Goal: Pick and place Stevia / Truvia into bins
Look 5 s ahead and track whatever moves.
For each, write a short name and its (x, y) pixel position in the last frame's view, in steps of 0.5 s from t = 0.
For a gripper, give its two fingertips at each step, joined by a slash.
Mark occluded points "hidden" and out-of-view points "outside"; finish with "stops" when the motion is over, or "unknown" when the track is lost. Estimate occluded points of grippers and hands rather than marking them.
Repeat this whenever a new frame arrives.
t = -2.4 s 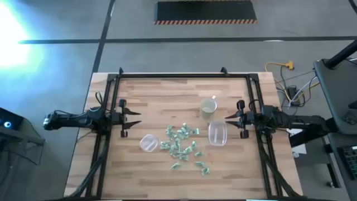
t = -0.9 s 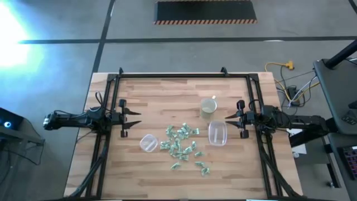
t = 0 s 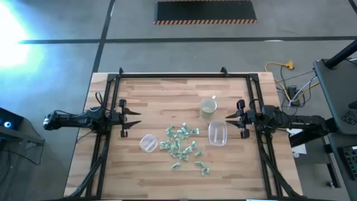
robot's left gripper: (141, 115)/(141, 121) (141, 115)/(141, 121) (139, 113)/(140, 119) (134, 106)/(135, 112) (130, 103)/(131, 109) (152, 122)/(151, 128) (172, 133)/(170, 138) (172, 140)/(170, 146) (172, 143)/(171, 148) (171, 145)/(170, 149) (167, 146)/(166, 149)
robot's right gripper: (226, 121)/(225, 118) (226, 120)/(226, 117) (228, 118)/(227, 115) (223, 121)/(223, 119) (226, 117)/(226, 115) (225, 127)/(225, 124) (221, 128)/(221, 125) (219, 129)/(218, 126) stops

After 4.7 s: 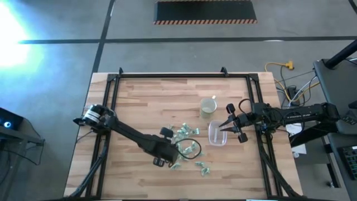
robot's left gripper: (169, 145)/(168, 148) (167, 146)/(166, 149) (166, 145)/(165, 149) (166, 145)/(166, 146) (172, 147)/(172, 147) (157, 144)/(157, 144) (151, 142)/(151, 143) (152, 140)/(152, 144) (154, 128)/(154, 133) stops
robot's right gripper: (219, 130)/(219, 128) (219, 130)/(219, 128) (219, 130)/(219, 128) (219, 130)/(219, 128) (219, 130)/(218, 128) (219, 131)/(218, 128) (220, 131)/(219, 128) (220, 137)/(219, 134) (205, 153)/(204, 151) (198, 166)/(197, 164) (197, 166)/(197, 164)

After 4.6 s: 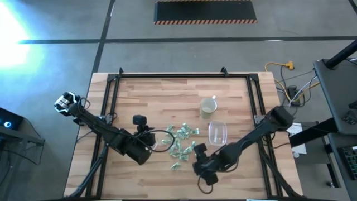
robot's left gripper: (154, 128)/(154, 132) (153, 129)/(153, 133) (153, 129)/(153, 133) (153, 129)/(153, 134) (153, 130)/(153, 134) (153, 131)/(153, 135) (153, 131)/(153, 135) (154, 131)/(154, 136) (154, 131)/(154, 135) (162, 138)/(161, 143) (165, 133)/(165, 137)
robot's right gripper: (197, 167)/(196, 165) (198, 166)/(197, 164) (198, 164)/(198, 161) (198, 166)/(197, 161) (198, 165)/(198, 163) (195, 166)/(195, 166) (205, 148)/(205, 148) (213, 137)/(213, 137) (218, 134)/(219, 132) (214, 138)/(215, 133) (211, 141)/(212, 136)

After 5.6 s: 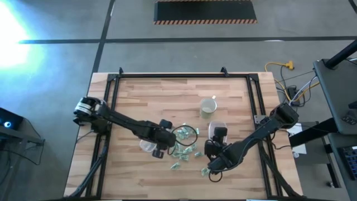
robot's left gripper: (169, 139)/(168, 143) (170, 138)/(169, 142) (169, 139)/(168, 143) (169, 140)/(169, 140) (167, 138)/(166, 138) (151, 138)/(151, 138) (150, 142)/(150, 142) (150, 139)/(151, 142) stops
robot's right gripper: (210, 142)/(211, 138) (211, 144)/(212, 140) (211, 145)/(212, 142) (211, 145)/(212, 142) (212, 145)/(212, 142) (211, 145)/(212, 142) (211, 145)/(211, 143) (210, 146)/(211, 143) (199, 160)/(199, 157) (199, 155)/(198, 152) (199, 156)/(198, 151)

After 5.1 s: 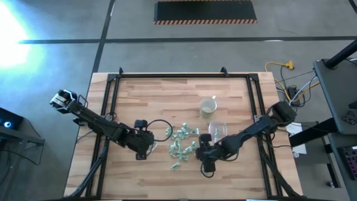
robot's left gripper: (152, 139)/(152, 143) (152, 139)/(152, 143) (152, 139)/(152, 143) (152, 139)/(152, 143) (152, 139)/(152, 143) (153, 139)/(153, 143) (160, 138)/(159, 142) (168, 133)/(166, 137) (172, 135)/(171, 138) (171, 134)/(170, 137) (170, 136)/(170, 136)
robot's right gripper: (198, 156)/(198, 151) (198, 155)/(198, 151) (197, 153)/(197, 153) (199, 151)/(199, 151) (211, 140)/(211, 139) (215, 137)/(215, 136) (213, 140)/(214, 136) (205, 149)/(205, 146) (206, 153)/(206, 150) stops

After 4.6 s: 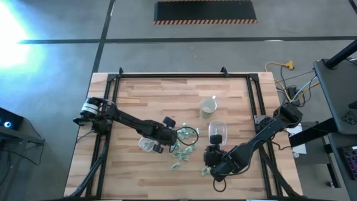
robot's left gripper: (171, 134)/(170, 137) (170, 136)/(170, 136) (172, 137)/(172, 137) (156, 136)/(156, 136) (148, 139)/(148, 139) (148, 137)/(148, 138) (147, 137)/(147, 140) (147, 140)/(147, 143) stops
robot's right gripper: (206, 153)/(206, 150) (206, 153)/(206, 150) (206, 152)/(206, 150) (206, 152)/(206, 150) (206, 153)/(206, 151) (206, 153)/(206, 151) (205, 158)/(204, 156) (205, 172)/(205, 169) (204, 174)/(203, 169) stops

